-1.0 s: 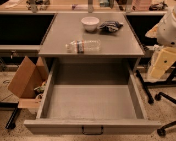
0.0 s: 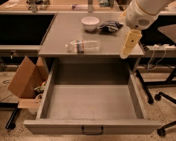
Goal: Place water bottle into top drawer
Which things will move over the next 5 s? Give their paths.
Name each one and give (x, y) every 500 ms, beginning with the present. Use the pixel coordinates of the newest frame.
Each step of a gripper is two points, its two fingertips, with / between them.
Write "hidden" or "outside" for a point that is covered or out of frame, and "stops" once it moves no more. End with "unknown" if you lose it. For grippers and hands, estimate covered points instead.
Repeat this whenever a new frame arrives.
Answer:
clear plastic water bottle: (83, 46) (83, 46) (83, 46) (83, 46) (83, 46) (82, 47) (83, 52) (86, 59) (87, 66) (94, 74) (101, 83)
robot gripper: (123, 57)/(119, 18) (119, 57)/(114, 20) (106, 58)/(102, 25) (97, 59)/(93, 31) (90, 57)/(87, 36) (85, 56)/(83, 41) (86, 59)/(84, 48) (88, 65)/(87, 54) (90, 72)/(88, 61) (95, 80)/(94, 70) (102, 89)/(102, 79)

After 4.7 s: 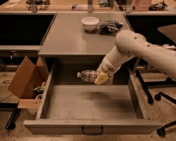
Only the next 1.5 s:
clear plastic water bottle: (96, 77) (104, 86) (109, 91) (108, 90)
robot gripper: (97, 83)/(97, 73) (104, 92)/(105, 82) (109, 96)/(109, 87) (108, 96)/(109, 86)

